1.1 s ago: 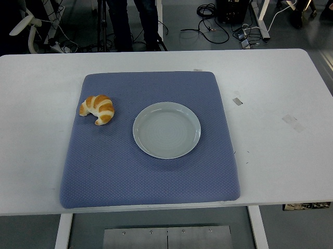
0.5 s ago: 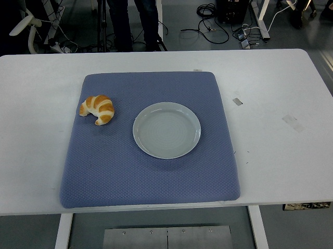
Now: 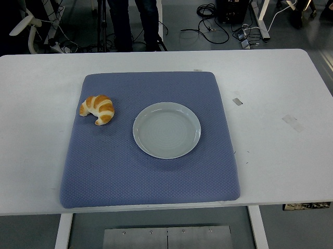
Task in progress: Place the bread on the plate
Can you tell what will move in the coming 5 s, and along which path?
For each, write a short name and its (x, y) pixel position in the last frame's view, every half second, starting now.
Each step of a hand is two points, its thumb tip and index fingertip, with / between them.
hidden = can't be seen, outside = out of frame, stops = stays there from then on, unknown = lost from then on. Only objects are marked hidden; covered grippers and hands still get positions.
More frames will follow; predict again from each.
left white and black robot hand: outside outside outside outside (23, 62)/(15, 20) (56, 94)/(61, 50) (67, 103)/(77, 61) (87, 112)/(100, 73) (86, 116)/(104, 80) (87, 115)/(105, 81) (89, 117)/(107, 88)

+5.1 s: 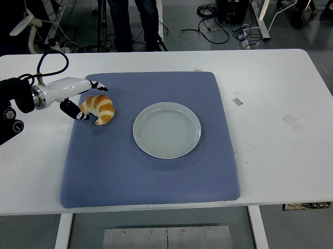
striped croissant: (98, 108) (98, 108) (97, 110) (102, 95) (132, 94) (154, 107) (161, 119) (164, 122) (163, 126) (163, 129) (163, 129)
left white and black robot hand: (89, 118)/(108, 90) (94, 118)/(110, 95) (96, 119)/(109, 101) (101, 104)/(114, 86) (129, 102)/(145, 84) (150, 114)/(169, 97) (157, 125)/(176, 111) (159, 128)/(181, 111) (152, 116)/(175, 91) (133, 81)/(149, 44) (95, 53)/(96, 16)

